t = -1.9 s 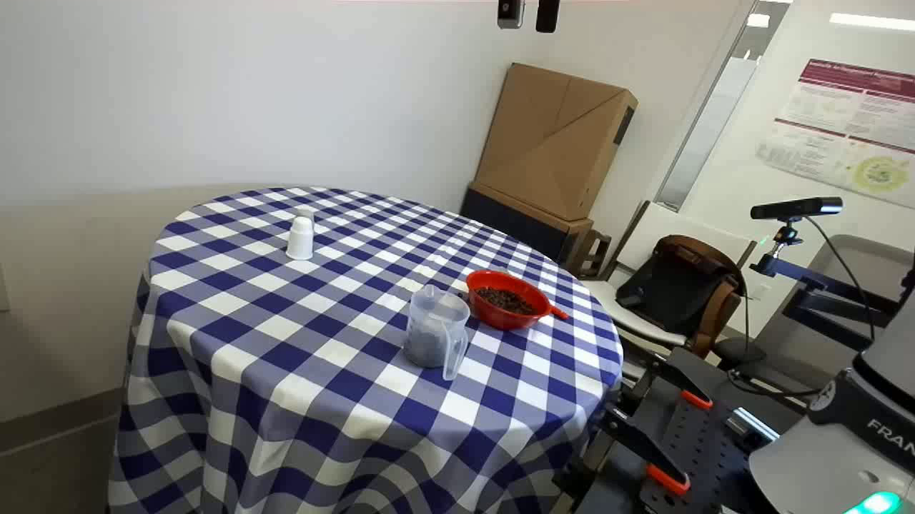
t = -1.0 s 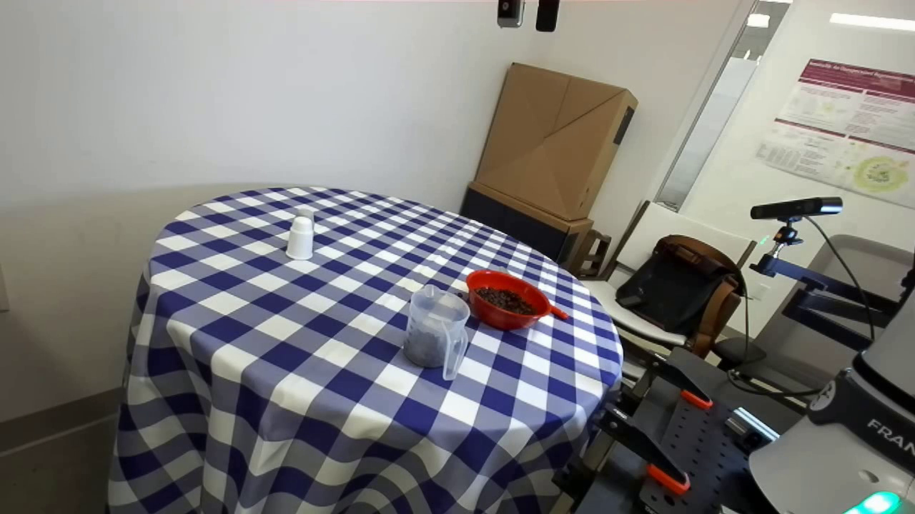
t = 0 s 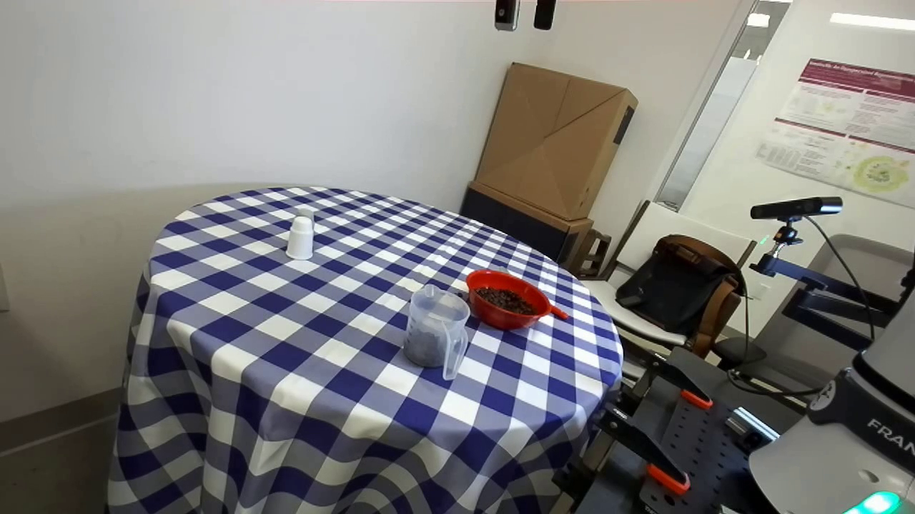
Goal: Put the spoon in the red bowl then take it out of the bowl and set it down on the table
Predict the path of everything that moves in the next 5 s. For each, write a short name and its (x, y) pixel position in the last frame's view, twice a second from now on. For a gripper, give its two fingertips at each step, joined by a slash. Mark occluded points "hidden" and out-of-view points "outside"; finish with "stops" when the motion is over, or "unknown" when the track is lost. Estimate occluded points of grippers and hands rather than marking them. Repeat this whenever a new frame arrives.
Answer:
gripper: (541, 29)/(505, 32) (569, 67)/(531, 76) (574, 132)/(549, 142) (563, 162)/(542, 170) (576, 195)/(554, 203) (589, 246)/(570, 258) (577, 276)/(560, 291) (570, 289)/(555, 302) (565, 299)/(558, 306) (565, 301)/(557, 309) (562, 306)/(559, 310)

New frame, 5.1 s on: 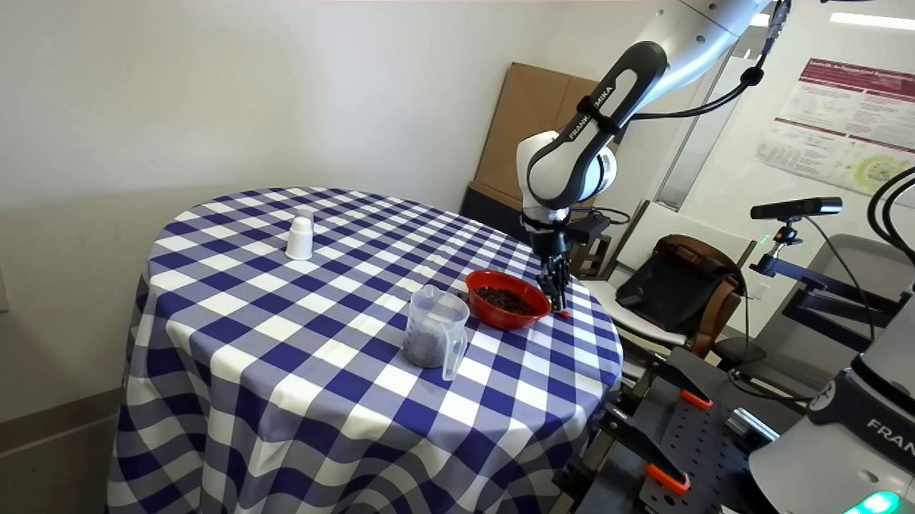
spoon with red handle: (536, 298) (519, 284) (505, 240) (489, 200) (484, 178) (486, 166) (502, 179) (504, 187) (502, 193) (508, 194) (517, 199)
gripper: (561, 306)/(558, 310) (548, 296)/(545, 298) (532, 254)/(529, 256) (518, 212)/(516, 215) (508, 184)/(508, 187) (521, 172)/(523, 175) (535, 171)/(539, 174) (536, 175)/(542, 178) (527, 173)/(533, 178) (536, 172)/(541, 177) (541, 170)/(547, 176)

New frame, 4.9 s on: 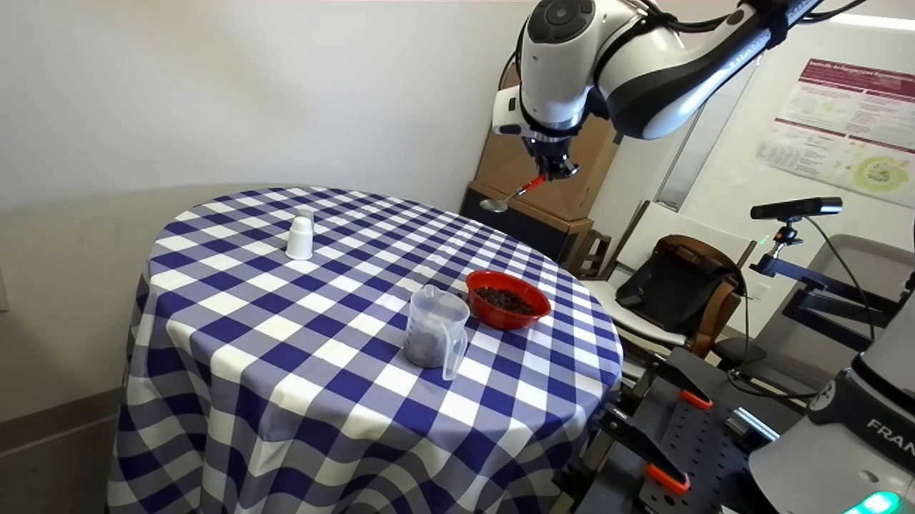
spoon with red handle: (515, 194) (524, 213) (522, 227) (520, 241) (516, 247) (511, 250) (508, 253) (506, 253) (510, 257) (513, 264) (514, 271)
gripper: (540, 170)/(546, 175) (546, 185)/(553, 190) (548, 198)/(554, 203) (542, 209)/(549, 214) (538, 212)/(545, 217) (535, 218)/(541, 223) (526, 218)/(532, 223) (523, 216)/(529, 222) (528, 221)/(534, 226) (532, 230)/(538, 235) (532, 234)/(538, 239)

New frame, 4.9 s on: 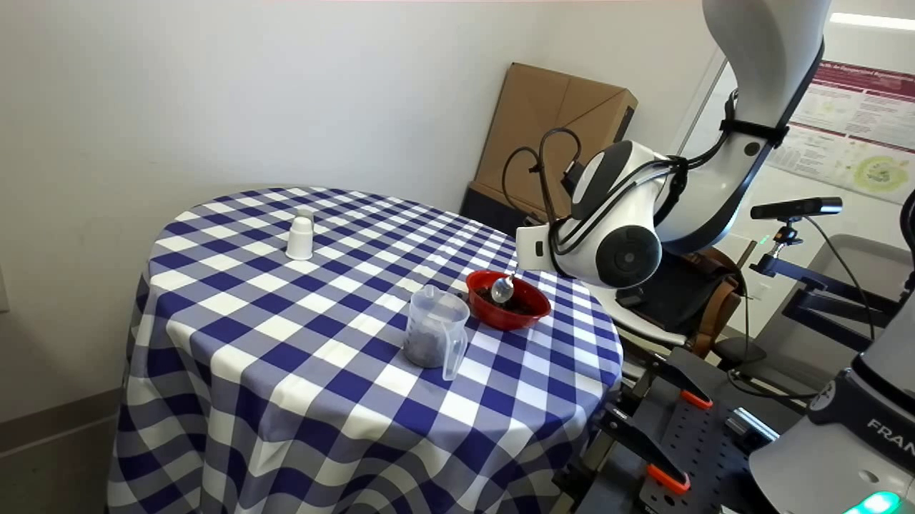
spoon with red handle: (513, 270) (516, 275) (522, 281) (526, 287) (527, 290) (528, 293) (527, 295) (525, 298) stops
gripper: (533, 233)/(539, 239) (531, 237)/(537, 242) (534, 242)/(541, 247) (541, 252)/(548, 257) (547, 257)/(554, 263) (552, 259)/(559, 265) (549, 263)/(556, 269) (549, 266)/(555, 272) (562, 274)/(568, 280) (563, 287)/(568, 293) (560, 286)/(565, 291)

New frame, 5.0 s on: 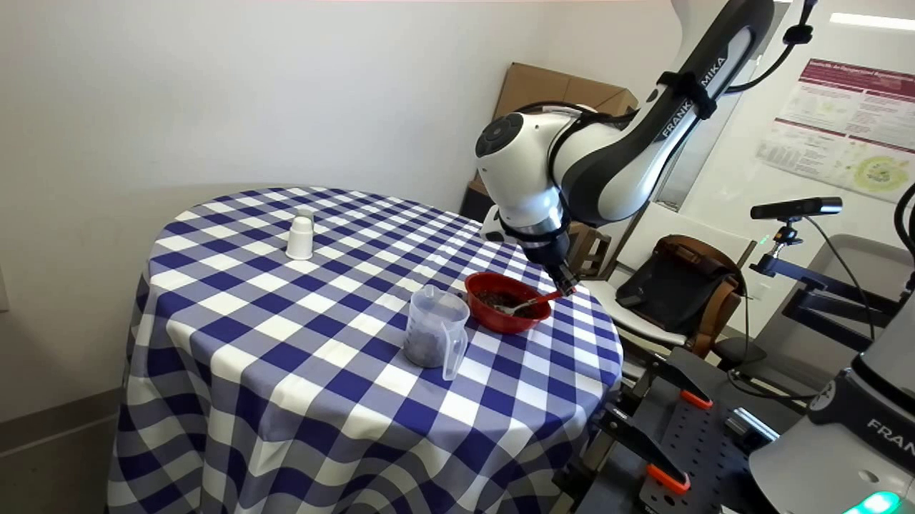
gripper: (560, 286)/(565, 291) (550, 275)/(554, 280) (531, 256)/(535, 262) (521, 235)/(532, 253) (530, 217)/(544, 246) (553, 230)/(568, 257) (561, 249)/(578, 273) (560, 267)/(577, 291) (547, 274)/(560, 298) (538, 283)/(544, 296) (539, 284)/(540, 288)

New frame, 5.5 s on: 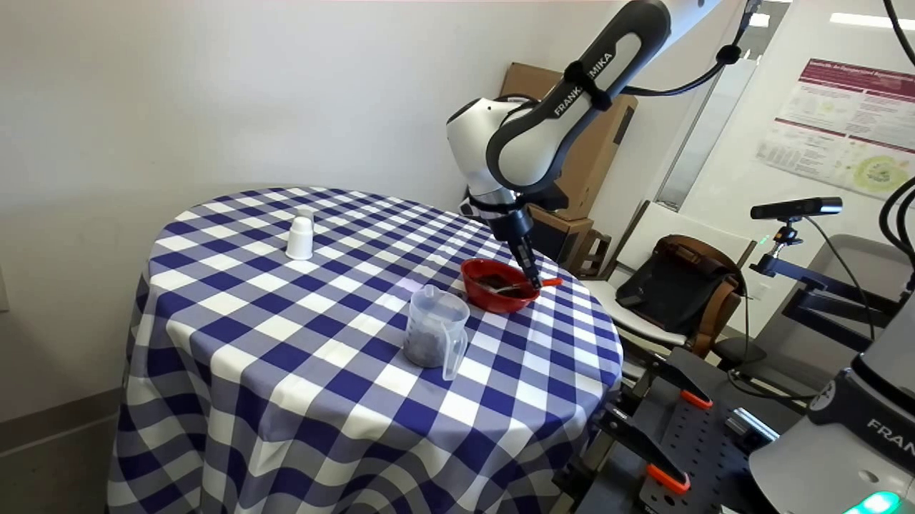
spoon with red handle: (520, 287) (520, 287) (520, 287) (520, 287) (520, 287) (520, 287) (520, 287) (516, 285) (505, 273) (498, 247) (495, 228)
gripper: (535, 279)/(537, 286) (527, 245)/(528, 264) (532, 197)/(522, 216) (537, 200)/(536, 218) (560, 233)/(568, 252) (555, 261)/(566, 285) (545, 275)/(551, 297) (542, 283)/(544, 291) (535, 275)/(536, 280) (524, 256)/(525, 261) (529, 219)/(528, 223)

